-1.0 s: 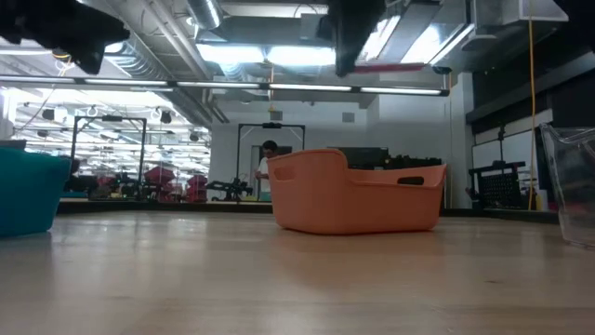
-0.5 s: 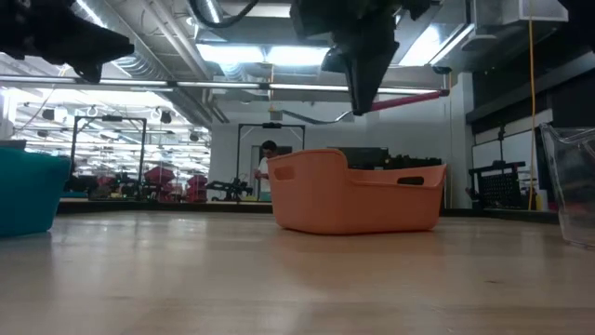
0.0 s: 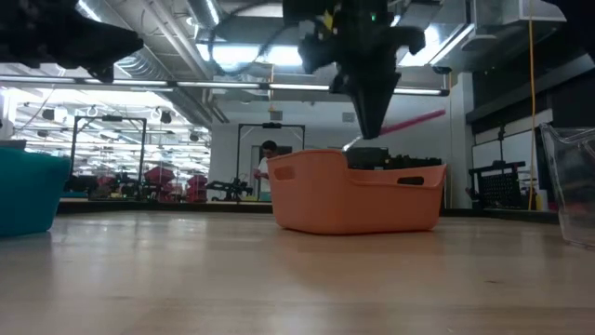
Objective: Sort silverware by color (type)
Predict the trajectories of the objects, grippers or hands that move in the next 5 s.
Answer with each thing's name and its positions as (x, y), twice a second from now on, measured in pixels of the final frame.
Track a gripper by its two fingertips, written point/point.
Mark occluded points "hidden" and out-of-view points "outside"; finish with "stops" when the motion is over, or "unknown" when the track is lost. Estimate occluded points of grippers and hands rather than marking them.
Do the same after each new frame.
pink-handled fork: (378, 132) (372, 164) (361, 186) (359, 186) hidden hidden hidden hidden hidden hidden hidden
robot's left gripper: (143, 43)/(138, 39) (146, 48)/(142, 44) (147, 57)/(143, 54) stops
robot's right gripper: (371, 136)/(371, 136) (364, 171)/(364, 171) (341, 190)/(341, 190) (339, 192)/(338, 192) (341, 192)/(338, 192) (318, 128)/(317, 130) (330, 11)/(328, 15) outside (412, 9)/(410, 13) (443, 42)/(440, 45) (482, 45)/(479, 48)

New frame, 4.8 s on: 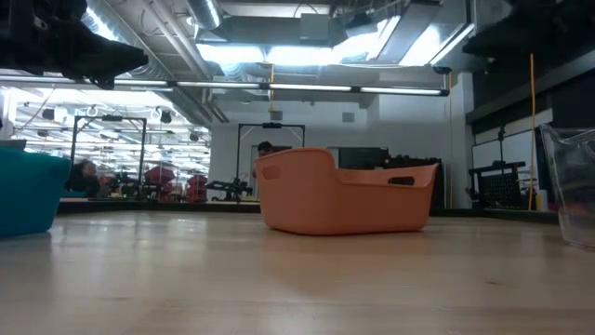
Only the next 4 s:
robot's right gripper: (468, 42)/(465, 46) (494, 46)/(490, 50) (475, 61)/(472, 64) (467, 80)/(464, 82) (467, 90)/(464, 93) stops

